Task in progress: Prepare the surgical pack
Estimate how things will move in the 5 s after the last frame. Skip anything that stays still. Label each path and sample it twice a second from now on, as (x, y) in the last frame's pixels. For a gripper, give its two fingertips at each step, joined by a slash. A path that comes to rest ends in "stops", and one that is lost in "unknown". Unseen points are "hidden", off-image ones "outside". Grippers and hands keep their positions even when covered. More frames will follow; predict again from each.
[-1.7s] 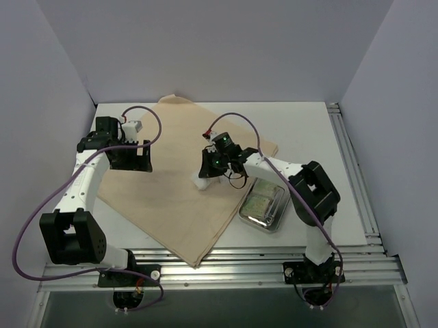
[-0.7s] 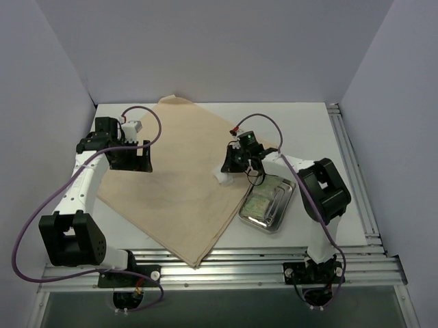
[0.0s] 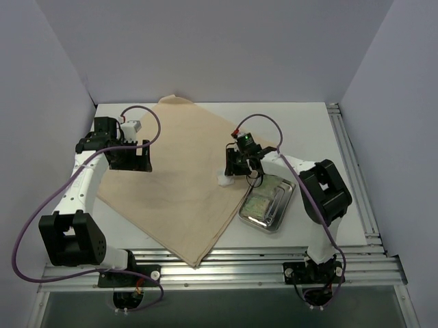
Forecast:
white gauze: (226, 176) (226, 176) (225, 176) (238, 167) (271, 179) (281, 191) (282, 192) stops
robot's right gripper: (227, 174)/(233, 174) (224, 176)/(230, 176) (225, 176)/(225, 176) (226, 161)/(227, 161) (282, 176)/(283, 176) (284, 190)/(285, 190) (284, 194)/(284, 194) (285, 187)/(291, 191) (291, 175)/(299, 179) (293, 182)/(304, 189) (277, 200)/(286, 206)

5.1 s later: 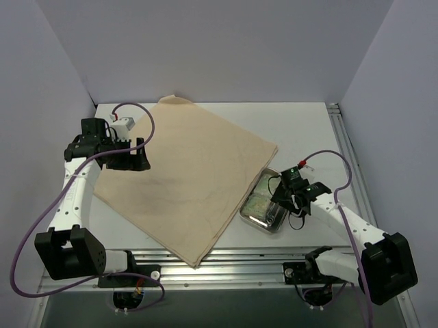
white gauze: (285, 193) (287, 196) (287, 197) (288, 196) (289, 194) (293, 195) (295, 190) (284, 175) (256, 163) (202, 156) (190, 158)
metal tray with supplies: (269, 200) (271, 202) (272, 203) (271, 202) (270, 200) (276, 200) (278, 196) (267, 184) (243, 172) (195, 169) (185, 170)
robot's left gripper: (129, 166)/(150, 167) (129, 166)/(150, 167) (129, 166)/(150, 167) (129, 166)/(150, 167) (129, 166)/(149, 167) (129, 166)/(149, 167) (128, 166)/(149, 167) (127, 168)/(147, 168) (124, 170)/(145, 170) (118, 174)/(139, 173) (117, 178)/(137, 177)
robot's right gripper: (276, 201)/(285, 207) (279, 203)/(287, 207) (284, 207)/(295, 213) (283, 218)/(289, 222) (285, 216)/(285, 216) (290, 214)/(290, 214) (292, 211)/(293, 211) (283, 196)/(283, 196) (261, 181)/(261, 181) (213, 170)/(213, 170) (184, 170)/(191, 166)

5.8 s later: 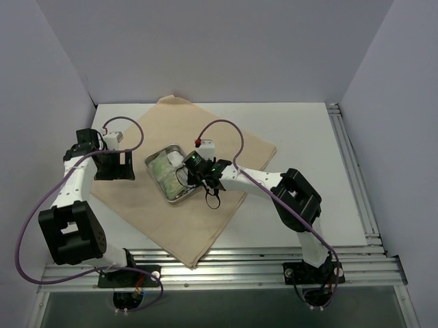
white gauze: (176, 160) (176, 160) (174, 159) (166, 157) (160, 155) (159, 153) (159, 154) (159, 161) (160, 164) stops
metal tray with supplies: (173, 174) (173, 174) (172, 173) (170, 169) (169, 166) (169, 163) (170, 164) (174, 168) (178, 170) stops
robot's right gripper: (194, 178)/(203, 178) (199, 180)/(202, 181) (201, 181)/(201, 181) (203, 165)/(203, 165) (195, 152)/(197, 150) (195, 145)/(207, 141) (196, 162)/(203, 162) (198, 162)/(198, 162) (205, 159)/(205, 159) stops

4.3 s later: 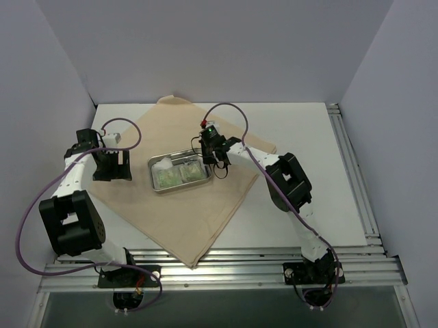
white gauze: (162, 165) (162, 165) (162, 165) (162, 165) (162, 165) (164, 164) (196, 162) (210, 161) stops
metal tray with supplies: (180, 171) (180, 171) (180, 171) (180, 171) (180, 171) (182, 170) (214, 170) (228, 169) stops
beige cloth: (185, 176) (185, 176) (185, 176) (185, 176) (185, 176) (186, 176) (215, 175) (227, 174) stops
robot's left gripper: (111, 180)/(132, 179) (111, 179)/(131, 178) (110, 179)/(131, 178) (108, 178)/(129, 178) (107, 181)/(128, 180) (106, 182)/(127, 181) (105, 182)/(126, 181) (110, 177)/(132, 177) (132, 171)/(152, 175) stops
robot's right gripper: (205, 160)/(205, 160) (205, 162)/(205, 162) (200, 163)/(211, 162) (251, 131)/(267, 136) (264, 154)/(278, 158) (267, 149)/(267, 149) (309, 161)/(309, 161) (310, 157)/(321, 167) (251, 166)/(259, 166) (255, 167)/(260, 167) (255, 169)/(255, 169)

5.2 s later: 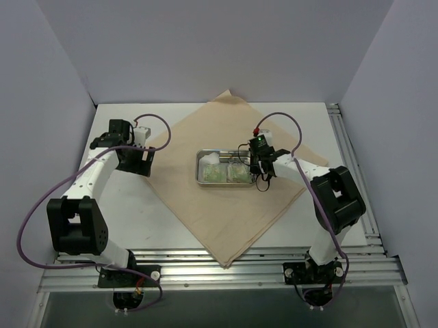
beige cloth: (227, 174) (227, 174) (227, 174) (227, 174) (227, 174) (227, 174) (227, 174) (227, 174) (227, 174) (227, 174) (227, 165)
robot's left gripper: (129, 171)/(150, 175) (128, 170)/(149, 175) (128, 170)/(149, 174) (121, 169)/(143, 174) (115, 176)/(139, 181) (115, 176)/(138, 181) (115, 176)/(138, 181) (115, 176)/(138, 182) (115, 176)/(138, 182) (116, 176)/(139, 182) (119, 175)/(142, 181)
robot's right gripper: (255, 169)/(255, 169) (256, 172)/(256, 172) (254, 167)/(267, 167) (204, 230)/(219, 218) (210, 262)/(222, 250) (212, 262)/(222, 254) (218, 247)/(226, 240) (209, 258)/(218, 249) (216, 254)/(223, 247) (227, 250)/(228, 249) (229, 207)/(229, 207)

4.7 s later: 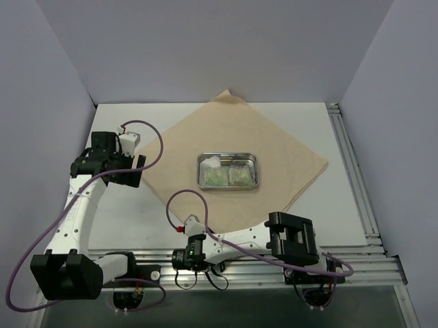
beige cloth: (227, 174) (227, 158) (227, 152) stops
robot's left gripper: (117, 176)/(140, 182) (124, 164)/(146, 170) (137, 155)/(157, 161) (144, 154)/(163, 161) (149, 149)/(167, 157) (191, 125)/(203, 133) (211, 138)/(222, 143) (207, 135)/(219, 140) (189, 130)/(201, 137) (182, 173)/(193, 180) (182, 172)/(192, 177)
robot's right gripper: (227, 242)/(227, 242) (228, 173)/(228, 173) (227, 136)/(227, 136) (223, 141)/(233, 133) (224, 123)/(230, 121) (233, 137)/(233, 137) (231, 143)/(231, 143) (237, 135)/(238, 135) (264, 140)/(265, 140) (267, 174)/(267, 174) (261, 174)/(261, 174)

